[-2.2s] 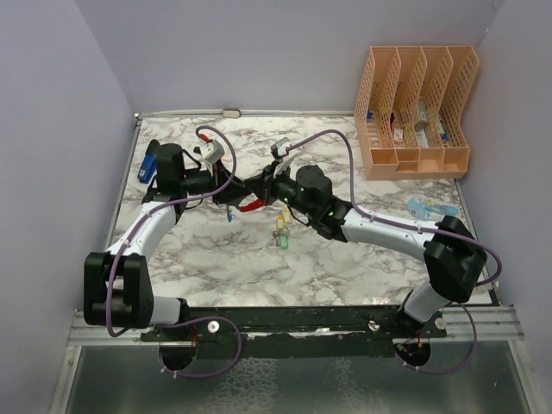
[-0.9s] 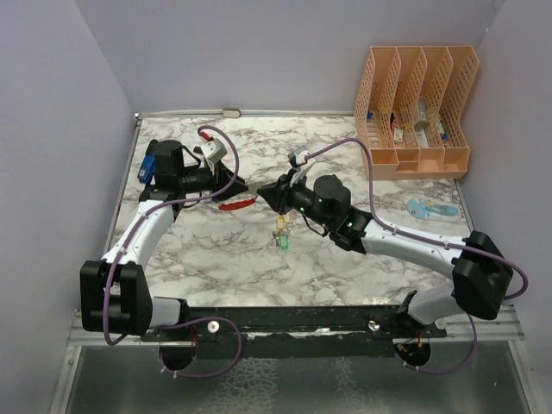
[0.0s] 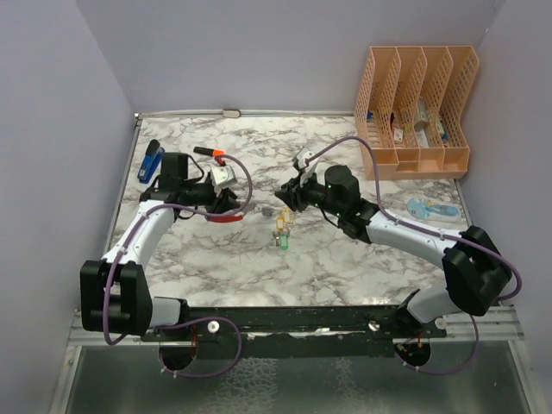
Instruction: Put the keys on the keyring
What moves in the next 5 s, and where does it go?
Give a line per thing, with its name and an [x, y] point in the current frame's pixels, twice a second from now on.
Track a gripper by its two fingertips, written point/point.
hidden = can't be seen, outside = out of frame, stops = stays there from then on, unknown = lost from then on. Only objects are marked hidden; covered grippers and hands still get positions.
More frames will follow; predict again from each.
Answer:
red-handled metal keyring holder: [229, 213] [230, 229] [228, 232] [224, 230] [221, 229] stops
second key with blue tag: [267, 211] [249, 220] [249, 216] [247, 212] [238, 211] [213, 220] [196, 226] stops
robot's left gripper: [238, 198]/[240, 204] [229, 214]/[230, 219] [226, 223]/[227, 228] [216, 207]/[218, 214] [208, 200]/[215, 219] [206, 196]/[215, 214] [208, 196]/[217, 214] stops
robot's right gripper: [275, 193]/[280, 187] [265, 215]/[271, 207] [258, 219]/[264, 209] [255, 217]/[260, 209] [244, 209]/[250, 202] [232, 220]/[236, 212] [230, 215]/[235, 208] stops

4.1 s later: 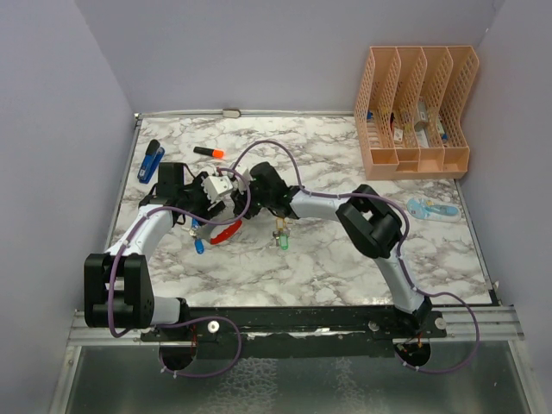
red-handled metal keyring holder: [221, 227] [221, 226] [222, 225] [223, 224] [224, 226] [226, 227] [231, 226] [239, 224] [244, 223] [246, 221] [242, 217]
key with blue tag: [198, 243] [198, 242] [198, 242] [198, 241] [198, 236] [198, 231] [203, 228] [217, 229] [230, 231] [236, 231] [237, 228]
second key with blue tag: [195, 223] [195, 223] [196, 222] [196, 222] [197, 218] [198, 214] hidden hidden [242, 218] [243, 216] hidden
robot's left gripper: [209, 195]/[218, 212] [209, 195]/[219, 212] [210, 195]/[220, 212] [210, 195]/[220, 213] [215, 186]/[225, 204] [224, 184]/[233, 205] [235, 198]/[239, 220] [240, 197]/[242, 219] [242, 193]/[242, 217] [234, 190]/[238, 212] [247, 196]/[250, 217]
robot's right gripper: [234, 213]/[238, 206] [233, 216]/[238, 209] [233, 212]/[237, 206] [233, 208]/[233, 207] [243, 194]/[243, 193] [242, 207]/[242, 207] [242, 210]/[242, 210] [241, 207]/[241, 206] [241, 204]/[241, 204] [243, 199]/[244, 199] [241, 196]/[241, 196]

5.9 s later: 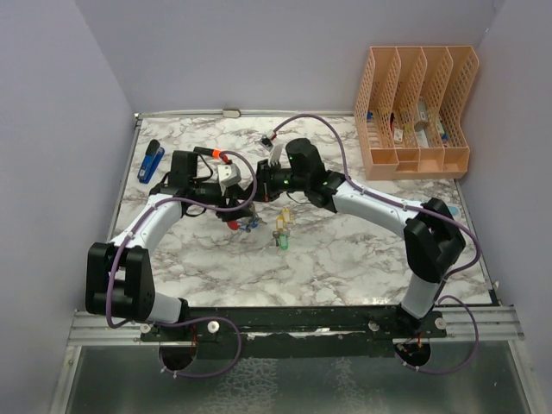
red-handled metal keyring holder: [241, 216] [244, 219] [246, 221] [248, 217] [245, 217] [240, 221] [237, 221] [233, 220] stops
key with blue tag: [245, 228] [254, 228] [262, 228] [258, 226] [260, 228] [263, 234] [255, 239] [246, 241] [244, 239] [241, 238] [237, 238]
second key with blue tag: [254, 223] [253, 226] [253, 229] [265, 224] [263, 222] [256, 222] [256, 221] [253, 222] [249, 227] [246, 232] [244, 237]
robot's left gripper: [251, 198]/[254, 213] [252, 208]/[252, 214] [251, 208]/[251, 212] [251, 205]/[250, 211] [249, 202]/[249, 207] [250, 210]/[250, 211] stops
robot's right gripper: [241, 197]/[242, 197] [244, 195]/[244, 195] [246, 199]/[246, 199] [246, 198]/[246, 197] [246, 198]/[246, 197] [246, 199]/[247, 198] [249, 200]/[249, 200] [254, 209]/[254, 209] [254, 211]/[255, 210] [262, 224]/[266, 216] [257, 232]/[257, 214]

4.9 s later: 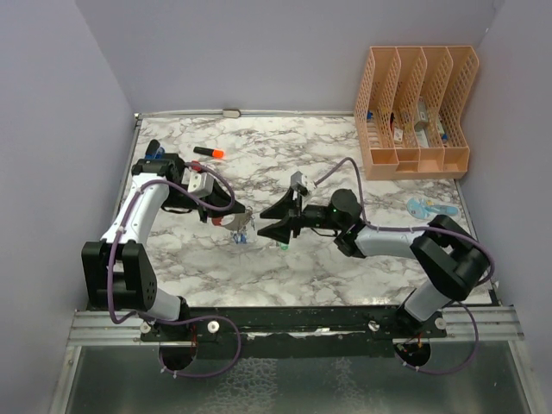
red-handled metal keyring holder: [231, 221] [231, 224] [228, 227] [226, 230] [226, 229] [226, 225] [227, 219] [226, 213] [220, 216] stops
key with blue tag: [237, 237] [236, 240] [235, 236] [233, 254] [235, 252] [237, 251] [234, 244] [224, 232] [216, 235] stops
second key with blue tag: [244, 236] [242, 240] [241, 235] [241, 254] [242, 251] [244, 245] [251, 229] [239, 225] [231, 229] stops
robot's left gripper: [246, 208]/[245, 209] [247, 211]/[247, 212] [248, 214]/[248, 215] [251, 209]/[250, 221] [251, 212]/[250, 215] [251, 215]/[251, 217] [253, 215]/[252, 216] [249, 204]/[249, 205] [245, 206]/[245, 207] [244, 201]/[245, 202] [245, 200]/[245, 201]
robot's right gripper: [258, 231]/[259, 216] [249, 234]/[247, 214] [240, 221]/[240, 218] [239, 221]/[239, 218] [240, 222]/[239, 219] [239, 223]/[239, 220] [239, 230]/[239, 218] [255, 219]/[261, 198] [281, 217]/[289, 211] [284, 233]/[290, 228] [285, 237]/[289, 233]

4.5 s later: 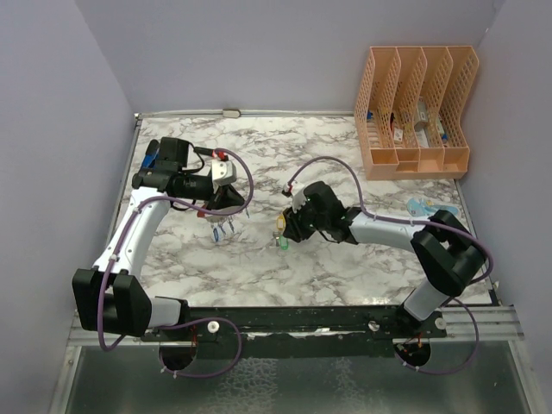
key with green tag: [282, 241] [282, 241] [282, 241] [281, 241] [282, 238] [277, 228] [259, 213] [254, 210] [247, 211] stops
robot's right gripper: [285, 233]/[290, 229] [285, 237]/[289, 233] [286, 237]/[288, 235] [285, 237]/[288, 234] [284, 235]/[284, 234] [274, 207]/[274, 206] [260, 205]/[261, 204] [252, 208]/[253, 208] [246, 201]/[247, 200] [249, 204]/[250, 204] [250, 205]/[250, 204]

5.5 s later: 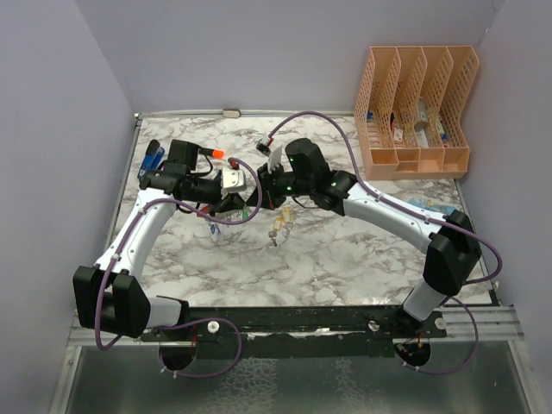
key with blue tag: [213, 229] [214, 232] [215, 231] [215, 228] [215, 228] [217, 228] [217, 228] [220, 228] [222, 228] stops
second key with blue tag: [220, 229] [227, 229] [224, 229] [219, 228] [222, 227] [223, 227] [224, 226] [227, 226] [229, 226] [237, 224] [239, 225]
robot's right gripper: [247, 203]/[248, 203] [250, 203]/[251, 203] [252, 203]/[253, 202] [256, 202]/[256, 202] [256, 206]/[256, 205] [255, 208]/[256, 207] [253, 209]/[253, 209] [264, 210]/[269, 206] [262, 204]/[265, 199] [256, 204]/[259, 199] [252, 201]/[254, 198]

